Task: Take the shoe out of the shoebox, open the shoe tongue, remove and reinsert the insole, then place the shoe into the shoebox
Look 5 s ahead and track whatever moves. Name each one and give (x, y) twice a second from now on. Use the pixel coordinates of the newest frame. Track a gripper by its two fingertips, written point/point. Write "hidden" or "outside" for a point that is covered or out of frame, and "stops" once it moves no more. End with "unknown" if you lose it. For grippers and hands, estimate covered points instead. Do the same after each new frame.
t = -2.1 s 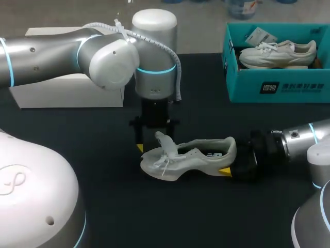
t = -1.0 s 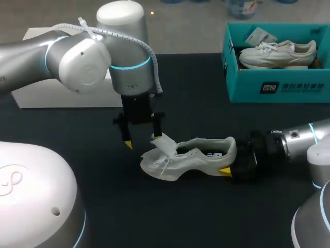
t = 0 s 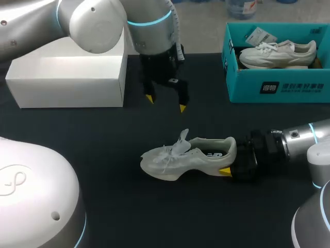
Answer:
robot's left gripper: (156, 102)/(181, 109) (173, 90)/(190, 107) (200, 99)/(204, 116) (209, 106)/(208, 108) (210, 111)/(210, 111) (213, 126)/(213, 126) (212, 131)/(212, 132) (214, 142)/(214, 142) (215, 153)/(215, 153) (207, 159)/(207, 160) (203, 162)/(203, 162)

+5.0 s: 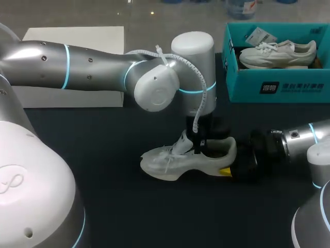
blue and black insole: (193, 158) (193, 158) (193, 158) (193, 158) (193, 156) (194, 151) (197, 152) (199, 153) (203, 152) (206, 149) (209, 150)
robot's left gripper: (203, 162)/(203, 162) (203, 161)/(203, 166) (202, 160)/(201, 166) (199, 161)/(199, 162) (197, 157)/(197, 158) (202, 148)/(202, 148) (208, 145)/(208, 150) (207, 146)/(207, 156) (210, 152)/(210, 154) (215, 143)/(215, 143) (220, 141)/(219, 147)

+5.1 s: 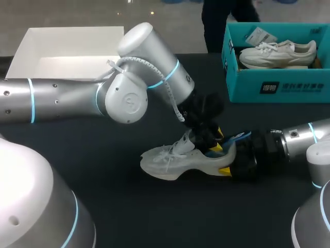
blue and black insole: (209, 150) (209, 150) (209, 150) (212, 146) (217, 131) (220, 118) (221, 111) (220, 101) (219, 94) (220, 90) (218, 87)
robot's left gripper: (220, 140)/(220, 149) (214, 140)/(216, 159) (216, 144)/(219, 155) (220, 147)/(220, 148) (224, 126)/(224, 127) (227, 109)/(227, 111) (224, 103)/(224, 104) (225, 94)/(225, 95) (225, 85)/(225, 86) (226, 78)/(226, 79) (223, 76)/(223, 76)

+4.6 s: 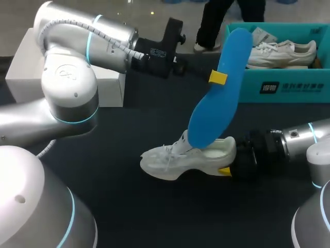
blue and black insole: (220, 90) (217, 86) (214, 83) (215, 78) (216, 74) (216, 70) stops
robot's left gripper: (225, 80)/(225, 80) (223, 75)/(224, 74) (217, 69)/(217, 69) (217, 59)/(217, 58) stops
robot's right gripper: (219, 171)/(217, 151) (219, 171)/(217, 151) (219, 171)/(217, 151) (219, 171)/(217, 151) (219, 171)/(217, 151) (219, 172)/(217, 151) (220, 171)/(219, 150) (223, 165)/(222, 145) (224, 159)/(225, 139) (223, 156)/(226, 136) (223, 156)/(225, 135)

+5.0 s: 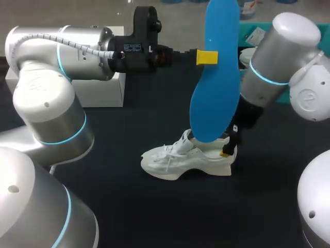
white sneaker: (189, 158) (189, 158) (189, 158) (189, 158) (189, 158) (189, 158) (188, 156) (181, 143) (179, 132) (183, 133) (185, 139)
robot's right gripper: (223, 156)/(225, 135) (223, 156)/(223, 134) (222, 156)/(222, 134) (221, 151)/(222, 130) (207, 146)/(206, 126) (200, 151)/(200, 139) (202, 147)/(202, 146) (195, 140)/(195, 139) (192, 132)/(193, 131) (194, 140)/(195, 140) (193, 145)/(194, 146)

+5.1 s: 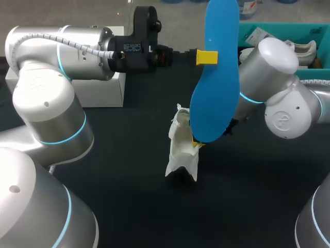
blue and black insole: (216, 70) (216, 70) (216, 70) (216, 70) (216, 70) (216, 70) (216, 70) (213, 63) (208, 53) (205, 54) (202, 56)
robot's left gripper: (216, 58)/(216, 58) (216, 58)/(216, 58) (216, 58)/(216, 58) (216, 58)/(216, 58) (216, 58)/(216, 58) (216, 58)/(216, 58) (216, 58)/(216, 58) (216, 58)/(216, 58) (207, 49)/(207, 50) (199, 55)/(199, 57) (198, 58)/(198, 59)
robot's right gripper: (194, 146)/(195, 146) (195, 149)/(197, 149) (192, 135)/(209, 138) (199, 132)/(217, 138) (211, 114)/(221, 127) (228, 90)/(231, 107) (236, 80)/(234, 98) stops

